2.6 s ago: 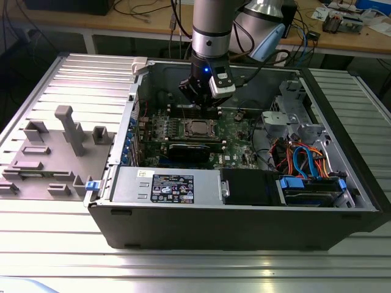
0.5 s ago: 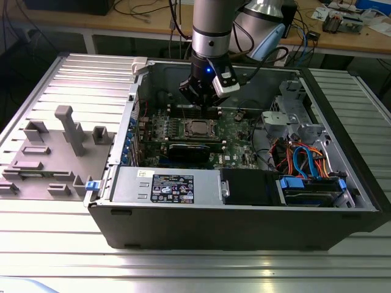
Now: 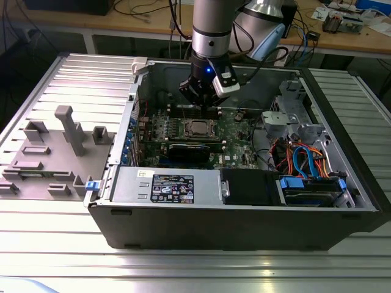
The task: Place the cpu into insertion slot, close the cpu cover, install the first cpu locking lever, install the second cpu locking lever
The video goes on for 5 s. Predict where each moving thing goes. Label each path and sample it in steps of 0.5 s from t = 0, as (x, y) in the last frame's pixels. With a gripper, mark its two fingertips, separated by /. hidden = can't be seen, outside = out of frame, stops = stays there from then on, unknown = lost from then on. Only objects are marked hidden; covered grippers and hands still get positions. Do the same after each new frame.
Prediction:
gripper: (203, 116)/(203, 116) (203, 116)/(203, 116) (203, 116)/(203, 116) (203, 116)/(203, 116) (203, 116)/(203, 116) (203, 116)/(203, 116) (203, 116)/(203, 116) (203, 116)/(203, 116) (204, 113)/(203, 113) (199, 113)/(198, 113) (192, 113)/(192, 113)

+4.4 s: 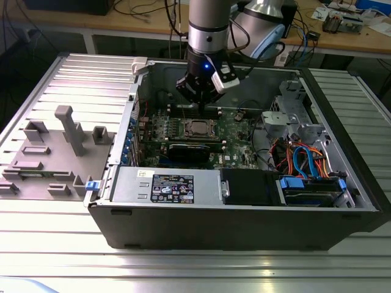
first metal cpu locking lever: (183, 112) (183, 112) (183, 112) (183, 112) (183, 112) (183, 112) (183, 112) (185, 113) (194, 114) (198, 114) (198, 114)
second metal cpu locking lever: (213, 129) (213, 129) (213, 129) (213, 129) (213, 129) (213, 129) (213, 129) (211, 129) (203, 131) (200, 132) (200, 132)
gripper: (200, 113)/(200, 113) (193, 113)/(193, 113) (189, 113)/(189, 113) (182, 112)/(182, 112) (176, 111)/(176, 111) (174, 108)/(174, 108) (176, 106)/(176, 106) (179, 106)/(179, 106) (184, 106)/(184, 106) stops

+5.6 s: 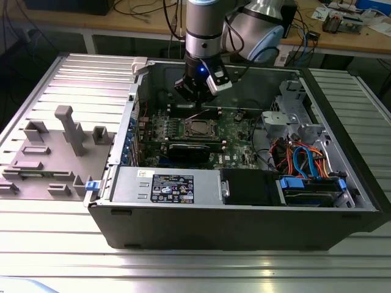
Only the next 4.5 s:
gripper: (196, 111)/(196, 111) (200, 111)/(199, 111) (200, 112)/(200, 112) (202, 113)/(202, 113) (203, 114)/(203, 114) (204, 115)/(203, 115) stops

